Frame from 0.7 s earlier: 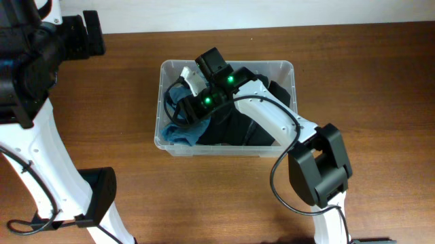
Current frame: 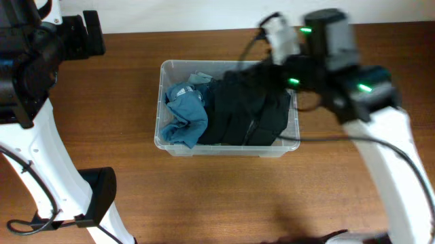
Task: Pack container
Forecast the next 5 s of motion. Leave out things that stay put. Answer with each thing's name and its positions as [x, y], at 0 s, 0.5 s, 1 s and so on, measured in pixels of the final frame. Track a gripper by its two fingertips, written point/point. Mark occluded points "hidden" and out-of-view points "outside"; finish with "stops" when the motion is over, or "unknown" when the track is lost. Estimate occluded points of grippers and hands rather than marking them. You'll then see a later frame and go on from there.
robot's left gripper: [45, 27]/[98, 23] [45, 27]/[98, 23] [45, 27]/[98, 23] [44, 27]/[98, 23] [44, 27]/[98, 23] [33, 34]/[88, 31] [65, 123]/[116, 123] [101, 163]/[141, 163] [105, 165]/[144, 165] stops
robot's right gripper: [234, 74]/[264, 56] [311, 105]/[353, 85] [297, 166]/[331, 154] [291, 170]/[324, 159] stops

